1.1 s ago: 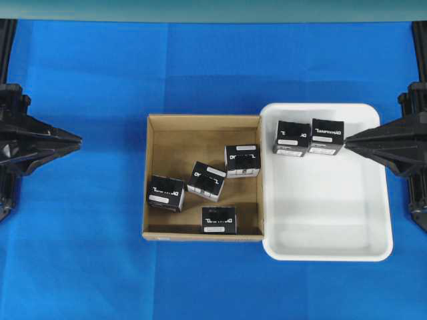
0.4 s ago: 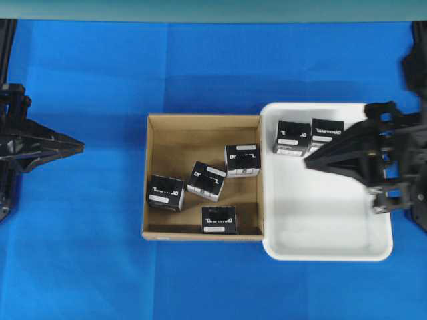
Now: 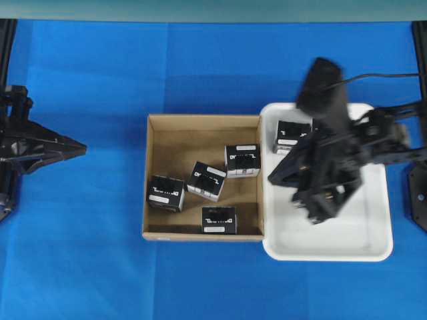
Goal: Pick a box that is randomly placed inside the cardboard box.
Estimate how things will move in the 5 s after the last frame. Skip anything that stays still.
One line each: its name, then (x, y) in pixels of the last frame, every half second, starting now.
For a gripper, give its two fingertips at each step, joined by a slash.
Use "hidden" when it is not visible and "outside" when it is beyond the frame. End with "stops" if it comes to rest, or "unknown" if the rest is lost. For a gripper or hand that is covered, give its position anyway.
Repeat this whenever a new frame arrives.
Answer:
small black box with white label: (207, 181) (207, 181) (207, 181) (207, 181) (207, 181) hidden hidden (218, 160) (271, 150) (304, 165) (296, 175)
robot's right gripper: (274, 181)/(274, 181) (231, 180)/(231, 180) (208, 188)/(208, 187) (200, 187)/(205, 149) (192, 197)/(203, 155) (195, 201)/(206, 161) (199, 194)/(205, 171) (195, 161)/(203, 134) (263, 167)/(266, 139) (296, 183)/(297, 157) (288, 193)/(288, 169)

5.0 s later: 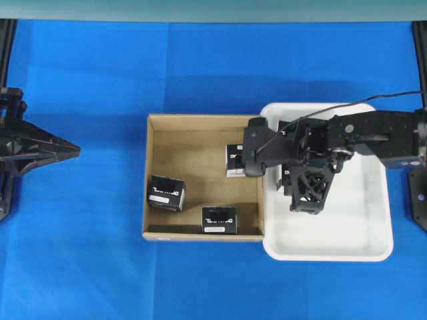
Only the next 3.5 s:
robot's left gripper: (63, 142)/(63, 142) (63, 142)/(63, 142) (63, 142)/(63, 142) (63, 142)/(63, 142) (58, 142)/(58, 142) (43, 143)/(43, 143) (30, 143)/(30, 143) (16, 138)/(16, 138)
robot's right gripper: (288, 193)/(288, 169) (286, 193)/(286, 169) (275, 199)/(275, 157) (255, 178)/(261, 131) (236, 180)/(239, 124) (249, 189)/(246, 126) (339, 176)/(328, 109) (353, 206)/(337, 141)

